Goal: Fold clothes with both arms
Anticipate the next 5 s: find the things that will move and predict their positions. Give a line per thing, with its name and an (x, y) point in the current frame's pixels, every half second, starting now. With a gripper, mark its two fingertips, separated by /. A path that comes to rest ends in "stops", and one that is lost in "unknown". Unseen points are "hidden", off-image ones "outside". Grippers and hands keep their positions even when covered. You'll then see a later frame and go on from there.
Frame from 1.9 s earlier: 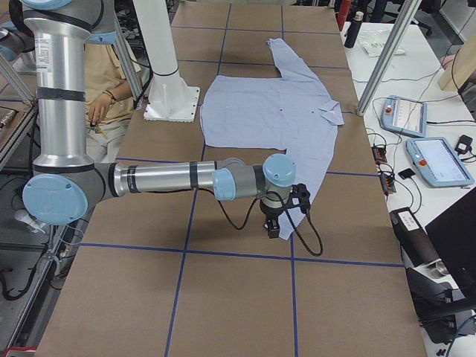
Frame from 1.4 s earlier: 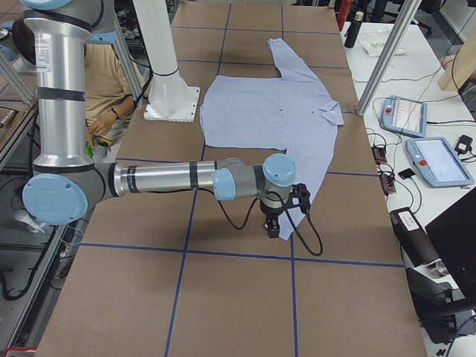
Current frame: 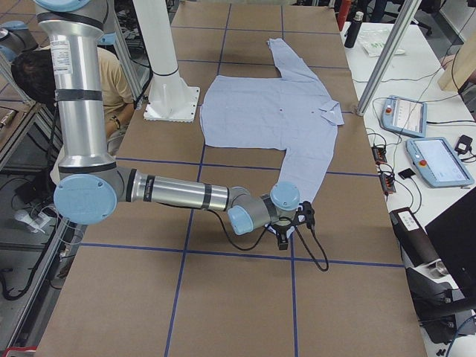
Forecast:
robot's right gripper: (276, 221)/(280, 244) (287, 222)/(286, 243) (286, 219)/(284, 236) (286, 219)/(285, 236) (288, 222)/(285, 238) (292, 223)/(289, 240) (293, 226)/(290, 241) stops

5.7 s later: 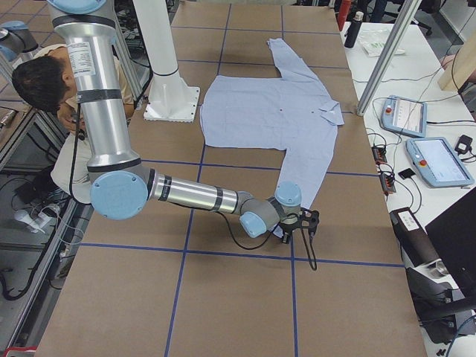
light blue shirt: (277, 119) (277, 119) (276, 117) (275, 115) (274, 113) (272, 111) stops
robot's left gripper: outside outside outside outside outside outside outside outside outside outside outside/(278, 1)
robot's right gripper: (290, 231)/(288, 240) (288, 230)/(288, 231) (294, 206)/(294, 207) (304, 152)/(304, 152) (303, 109)/(303, 109) (303, 88)/(303, 88) (298, 81)/(298, 82) (297, 79)/(297, 79) (298, 79)/(298, 80) (301, 77)/(301, 81) (304, 66)/(300, 79)

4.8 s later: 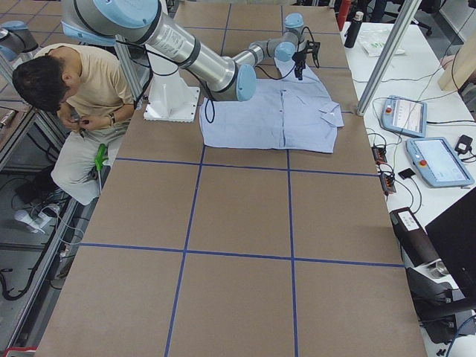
robot's left gripper: outside (286, 7)/(281, 13) (286, 26)/(283, 31) (285, 35)/(283, 41) (284, 39)/(282, 44) (284, 39)/(282, 43) (281, 38)/(280, 42) stops
robot's right gripper: (303, 69)/(301, 80) (303, 65)/(300, 78) (304, 69)/(300, 83) (305, 74)/(301, 89) stops

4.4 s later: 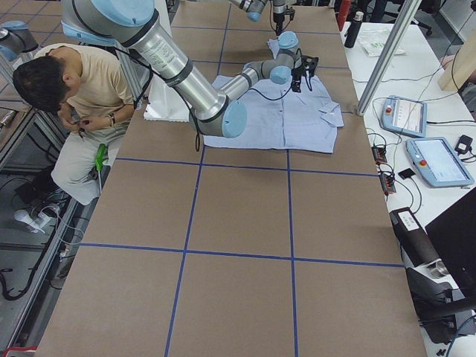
robot's left gripper: (279, 40)/(279, 41) (279, 41)/(279, 41) (279, 40)/(279, 40) (288, 37)/(288, 37) (288, 54)/(288, 54) (296, 80)/(296, 80) (298, 95)/(298, 95) (296, 101)/(296, 101) (298, 103)/(298, 103) (298, 104)/(302, 104) (289, 90)/(296, 89)
robot's right gripper: (305, 77)/(299, 92) (305, 77)/(299, 92) (305, 79)/(299, 94) (307, 102)/(302, 119) (306, 138)/(303, 157) (296, 173)/(294, 193) (292, 181)/(290, 201) (292, 181)/(289, 202) (291, 182)/(289, 202) (290, 176)/(287, 196) (279, 148)/(275, 166)

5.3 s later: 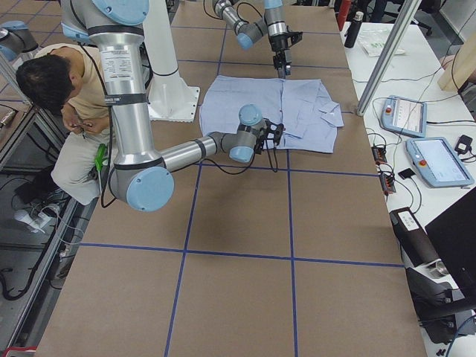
robot's left gripper: (281, 77)/(288, 75) (272, 56)/(276, 51) (269, 41)/(273, 35) stops
robot's right gripper: (267, 131)/(261, 149) (235, 112)/(227, 128) (220, 117)/(210, 132) (215, 123)/(205, 137) (214, 128)/(204, 140) (214, 134)/(205, 146) (214, 137)/(206, 147) (213, 139)/(206, 147) (212, 139)/(205, 147) (211, 139)/(204, 147) (209, 140)/(206, 143)

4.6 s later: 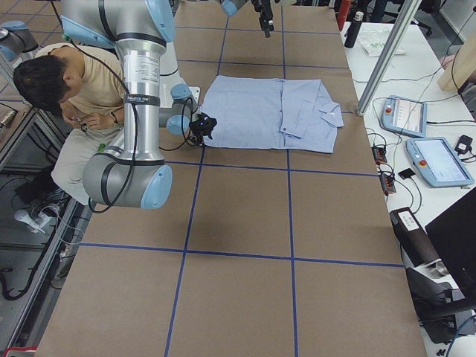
robot's left gripper: (269, 38)/(272, 31) (269, 38)/(272, 32) (269, 39)/(273, 32) (261, 43)/(266, 40) (237, 50)/(241, 52) (225, 56)/(228, 59) (219, 66)/(222, 70) (220, 72)/(222, 76) (219, 74)/(221, 77) stops
robot's right gripper: (211, 139)/(205, 147) (209, 140)/(207, 142) (207, 141)/(207, 141) (206, 138)/(206, 138) (203, 134)/(203, 134) stops

